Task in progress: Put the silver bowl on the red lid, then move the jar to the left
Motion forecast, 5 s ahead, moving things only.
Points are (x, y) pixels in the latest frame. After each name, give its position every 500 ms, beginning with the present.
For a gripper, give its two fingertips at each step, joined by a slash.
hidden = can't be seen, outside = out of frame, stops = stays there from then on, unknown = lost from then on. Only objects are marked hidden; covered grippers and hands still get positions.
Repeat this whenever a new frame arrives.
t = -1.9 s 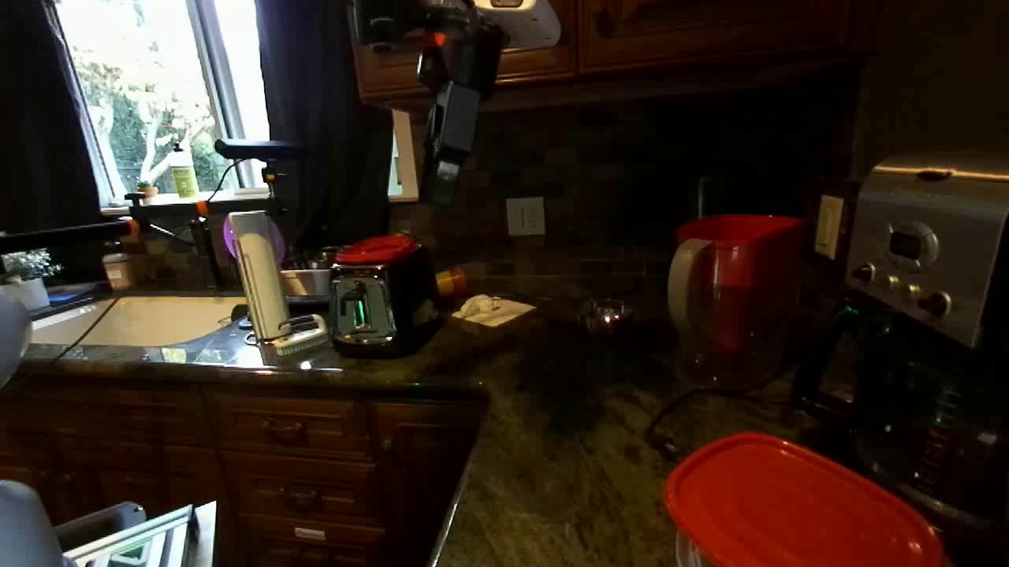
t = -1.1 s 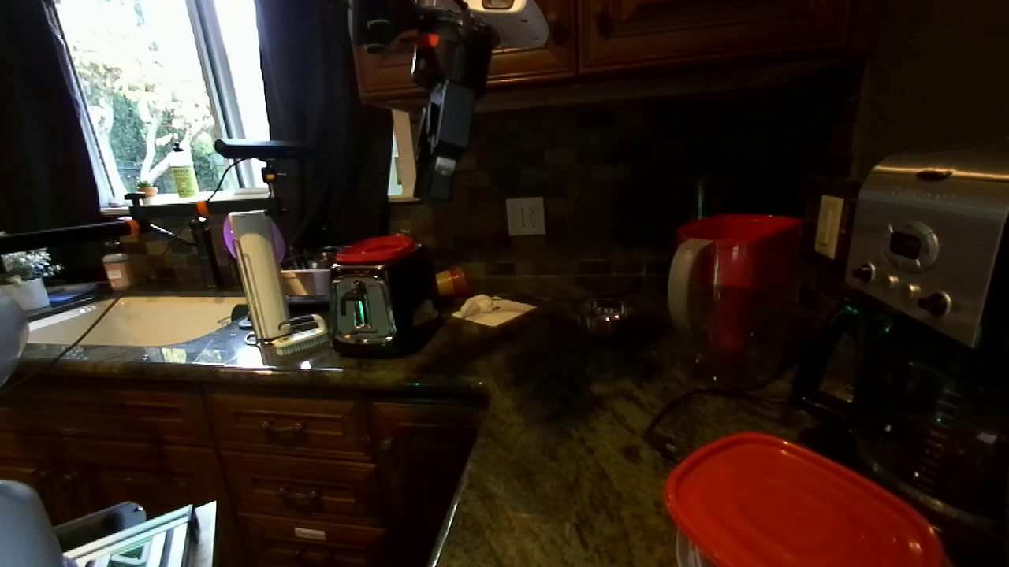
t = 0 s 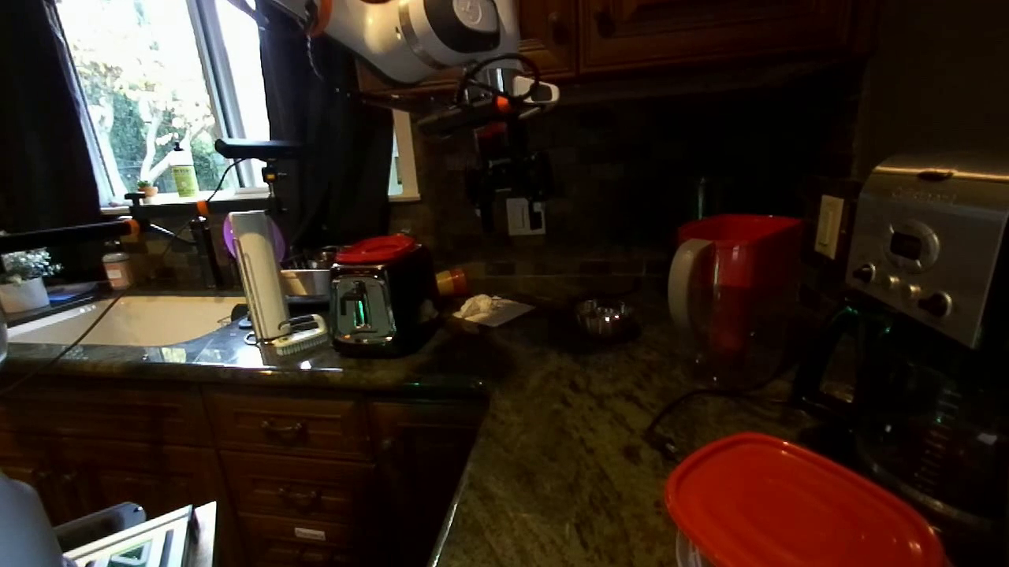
silver bowl: (605, 318) (605, 318) (605, 318) (605, 318) (606, 318) (610, 317) (594, 293) (560, 274) (539, 278) (530, 290) (521, 301)
gripper: (538, 229)/(494, 233) (569, 238)/(523, 247) (586, 249)/(541, 256) (583, 302)/(540, 307) (595, 312)/(560, 319) (590, 321)/(579, 323) (576, 294)/(574, 294) (534, 265)/(532, 265) (499, 270)/(498, 270) (517, 278)/(515, 278) (501, 294)/(500, 294)

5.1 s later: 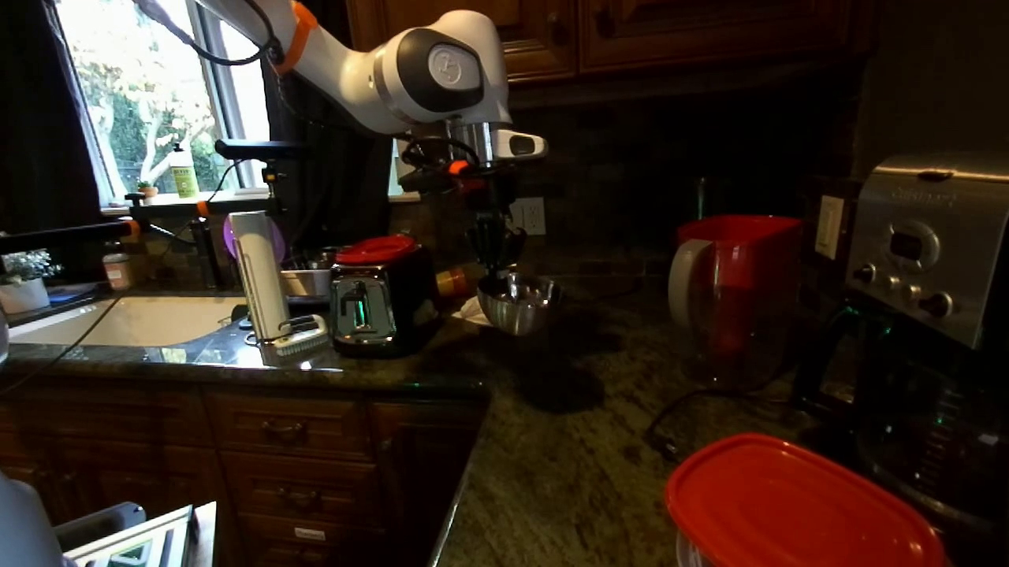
silver bowl: (519, 304) (613, 319) (667, 337) (674, 355) (689, 395) (735, 440) (784, 477) (801, 488) stops
gripper: (504, 294)/(502, 293) (593, 301)/(592, 300) (654, 313)/(653, 312) (662, 331)/(661, 330) (682, 365)/(681, 364) (727, 399)/(727, 397) (763, 435)/(762, 434) (768, 449)/(756, 436) (786, 418)/(749, 389) (691, 286)/(652, 272) (668, 273)/(627, 260)

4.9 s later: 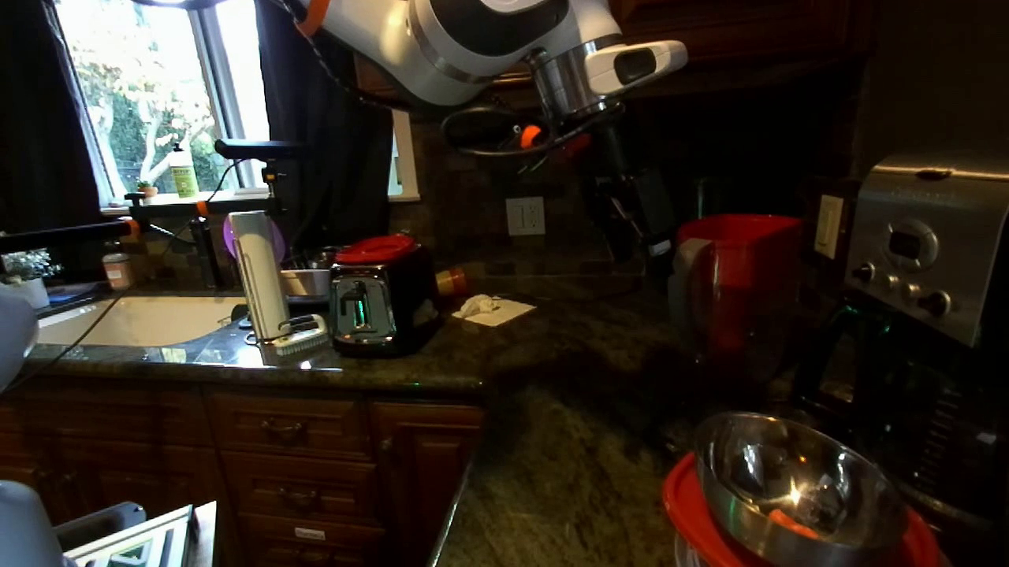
clear pitcher with red top: (736, 301) (736, 301) (736, 301) (736, 301) (736, 301) (734, 304) (712, 300) (680, 292) (648, 285) (601, 266) (575, 254)
gripper: (666, 276)/(626, 263) (661, 218)/(612, 221) (694, 195)/(639, 206) (721, 219)/(667, 225) (722, 241)/(691, 242) (701, 248)/(697, 248) (662, 237)/(658, 238) (622, 223)/(618, 224) (604, 231)/(600, 232) (565, 225)/(562, 226) (546, 226)/(543, 227)

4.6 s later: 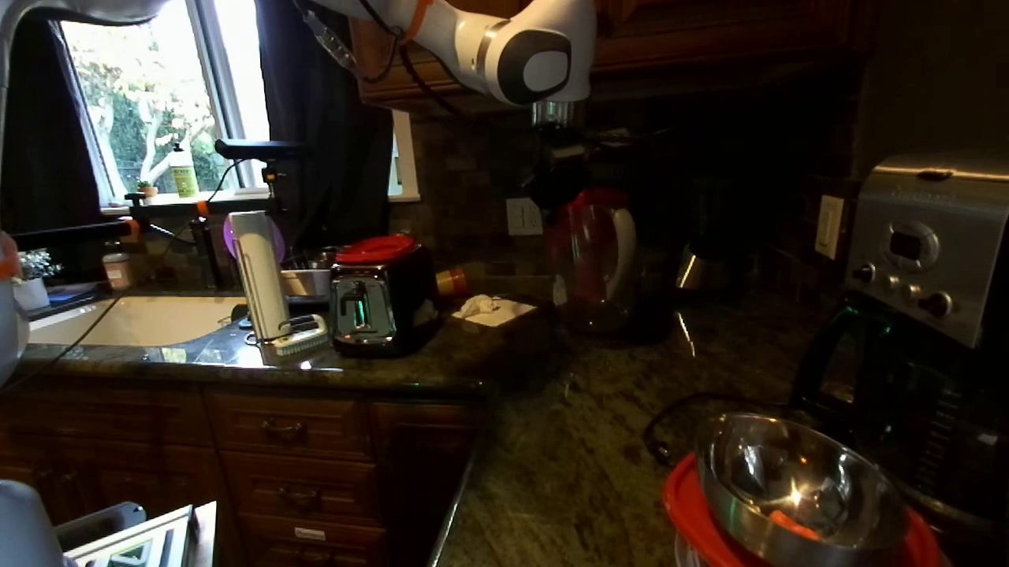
clear pitcher with red top: (591, 261) (571, 252) (550, 243) (541, 242) (535, 246) (527, 249) (527, 249) (542, 246) (553, 245) stops
gripper: (555, 224)/(552, 225) (544, 227)/(541, 228) (528, 221)/(526, 223) (524, 223)/(523, 225) (520, 232)/(519, 234) (511, 236)/(510, 238) (516, 237)/(515, 238) (523, 224)/(517, 233) (526, 202)/(515, 225) (545, 177)/(534, 204) (614, 177)/(595, 208)

